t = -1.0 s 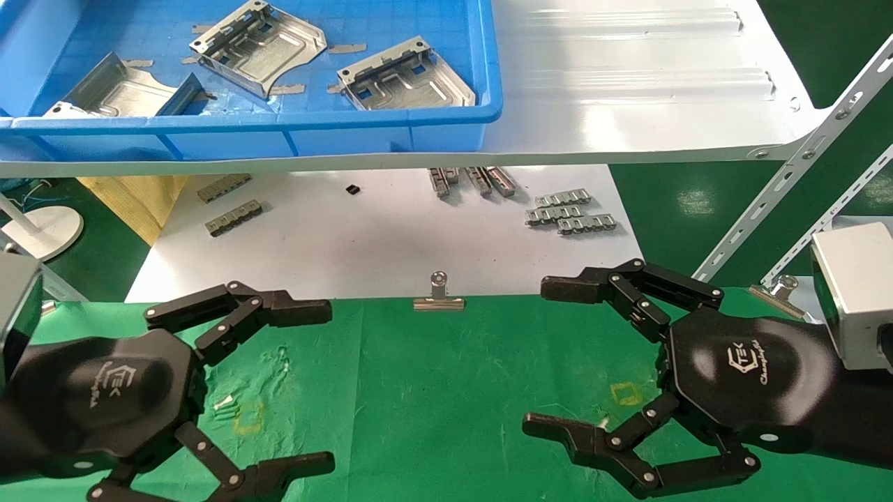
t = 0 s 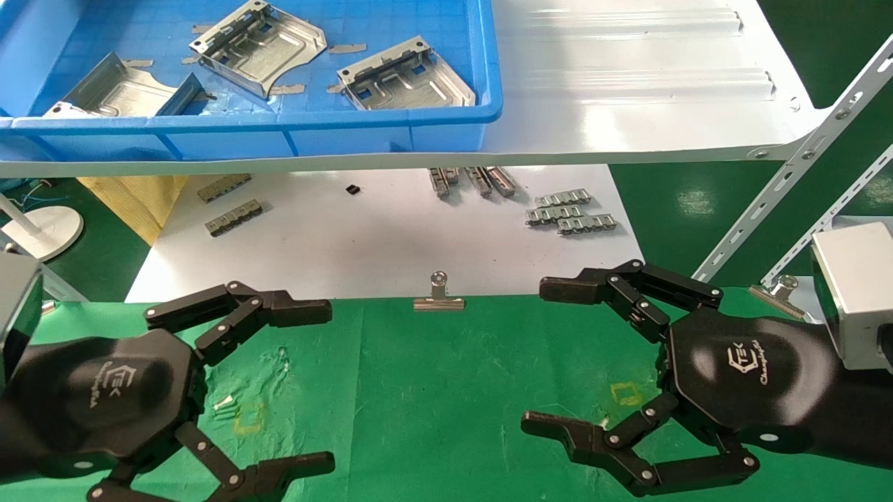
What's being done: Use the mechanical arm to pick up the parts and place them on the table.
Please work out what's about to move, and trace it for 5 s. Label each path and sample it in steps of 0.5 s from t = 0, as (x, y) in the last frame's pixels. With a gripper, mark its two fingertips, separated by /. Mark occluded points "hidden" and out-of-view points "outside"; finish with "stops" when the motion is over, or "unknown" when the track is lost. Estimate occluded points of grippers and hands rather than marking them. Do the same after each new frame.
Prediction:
stamped metal bracket: (258, 47) (258, 47) (258, 47) (258, 47) (258, 47) (258, 47) (258, 47) (259, 47) (277, 29) (331, 90) (307, 256)
robot's left gripper: (326, 441)/(324, 320) (326, 441)/(324, 320) (326, 441)/(324, 320) (321, 309)/(306, 204) (276, 18)/outside (256, 25)/outside (252, 28)/outside (245, 24)/(223, 9) outside (318, 22)/(314, 12) (308, 199)/(306, 187)
robot's right gripper: (530, 419)/(540, 285) (521, 402)/(530, 295) (511, 369)/(516, 318) (509, 348)/(511, 336) (509, 346)/(510, 339) (509, 346)/(510, 339) (509, 346)/(510, 339) (509, 346)/(510, 339) (509, 350)/(511, 334) (512, 375)/(518, 314) (523, 407)/(533, 292)

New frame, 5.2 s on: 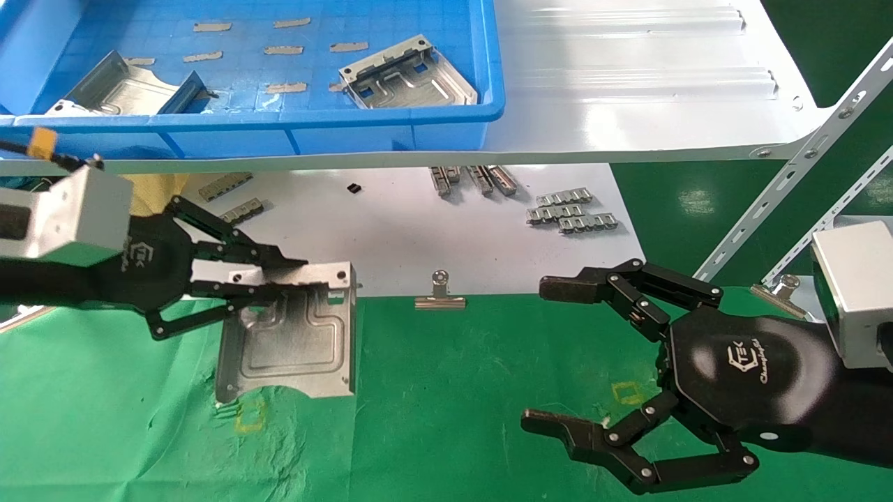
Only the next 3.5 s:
stamped metal bracket: (289, 330) (254, 404) (240, 431) (244, 426) stops
robot's left gripper: (295, 283)/(295, 271) (262, 358)/(264, 348) (252, 382)/(254, 373) (261, 363)/(262, 344) (263, 343)/(256, 301) (279, 353)/(270, 292) (304, 356)/(293, 285) (319, 368)/(309, 286)

